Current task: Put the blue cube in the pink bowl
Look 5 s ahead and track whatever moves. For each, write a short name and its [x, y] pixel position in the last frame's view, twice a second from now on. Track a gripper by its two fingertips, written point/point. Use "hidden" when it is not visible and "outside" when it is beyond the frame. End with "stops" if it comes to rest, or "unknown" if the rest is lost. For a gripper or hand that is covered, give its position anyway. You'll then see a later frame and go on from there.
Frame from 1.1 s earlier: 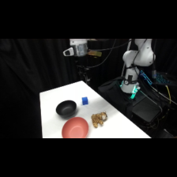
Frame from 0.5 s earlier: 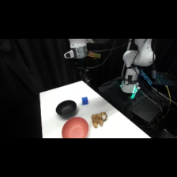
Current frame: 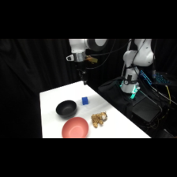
blue cube: [85, 101] [85, 101] [85, 101] [85, 101] [85, 101] [85, 101] [86, 100] [87, 94] [87, 86] [87, 82] [83, 87]
black robot gripper: [85, 84]/[84, 82] [85, 89]/[84, 85] [85, 94]/[84, 89] [86, 99]/[84, 93] [87, 103]/[85, 97] [86, 104]/[85, 100] [87, 102]/[86, 99] [89, 96]/[88, 93] [90, 88]/[88, 86] [91, 85]/[88, 82] [87, 90]/[84, 87]

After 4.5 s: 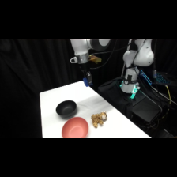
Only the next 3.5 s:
blue cube: [88, 82] [83, 87] [79, 92] [75, 100] [75, 111] [77, 122] [77, 127] [78, 129]
black robot gripper: [91, 85]/[88, 82] [87, 90]/[84, 87] [83, 95]/[80, 92] [80, 103]/[76, 99] [80, 113]/[76, 109] [82, 124]/[77, 120] [82, 128]/[76, 121] [82, 128]/[74, 118]

